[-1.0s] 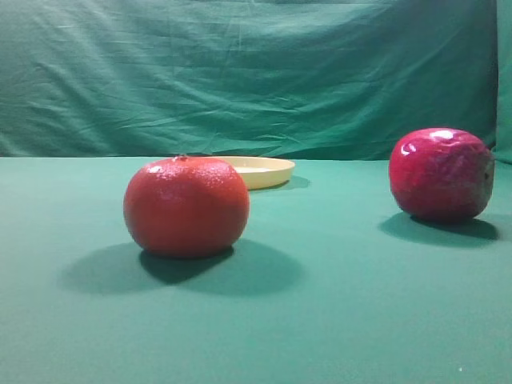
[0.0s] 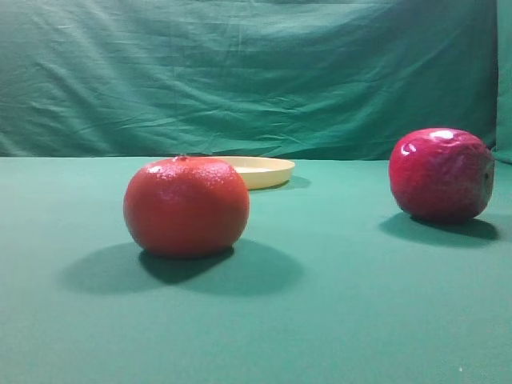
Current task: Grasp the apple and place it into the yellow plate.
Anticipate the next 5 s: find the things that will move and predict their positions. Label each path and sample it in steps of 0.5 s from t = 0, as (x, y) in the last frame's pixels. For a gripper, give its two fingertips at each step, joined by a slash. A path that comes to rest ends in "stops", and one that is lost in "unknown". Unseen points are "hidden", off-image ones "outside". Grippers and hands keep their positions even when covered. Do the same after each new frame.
dark red apple: (442, 174) (442, 174) (442, 174) (442, 174) (442, 174) (442, 174) (442, 174) (442, 174) (410, 134) (343, 51) (258, 50)
black robot gripper: outside outside outside outside outside (419, 34)/(434, 36) (395, 76)/(440, 77) (387, 151)/(456, 146) (367, 161)/(437, 149) (300, 66)/(372, 49) (219, 56)/(285, 50)

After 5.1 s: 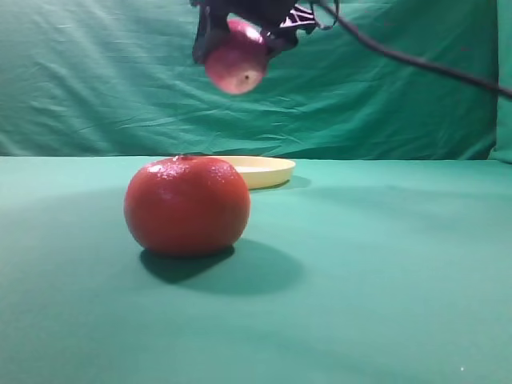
dark red apple: (236, 58) (219, 108) (202, 144) (192, 146) (192, 147) (188, 148) stops
black robot gripper: (198, 62)/(262, 59) (192, 83)/(254, 77) (195, 49)/(254, 43) outside outside outside outside outside outside outside outside

